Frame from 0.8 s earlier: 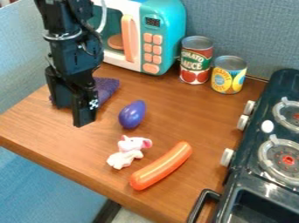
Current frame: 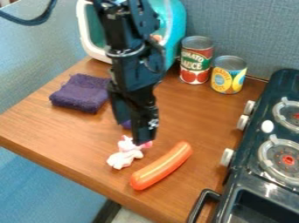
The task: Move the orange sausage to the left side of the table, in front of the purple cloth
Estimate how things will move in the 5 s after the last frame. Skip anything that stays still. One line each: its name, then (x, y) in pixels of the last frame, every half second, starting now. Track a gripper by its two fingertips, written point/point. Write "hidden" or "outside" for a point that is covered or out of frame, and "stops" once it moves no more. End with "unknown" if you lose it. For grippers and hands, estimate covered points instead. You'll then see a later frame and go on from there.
orange sausage: (162, 167) (162, 167) (162, 167) (164, 169) (166, 171) (161, 157) (133, 140) (84, 122) (83, 121) (83, 122) (87, 130)
black robot gripper: (123, 121)/(144, 142) (140, 140)/(161, 165) (152, 154)/(173, 179) (157, 159)/(176, 182) (162, 165)/(180, 184) (153, 150)/(171, 167) (124, 133)/(141, 148) (75, 116)/(92, 128) (75, 116)/(91, 125) (75, 118)/(91, 126) (79, 126)/(95, 132)

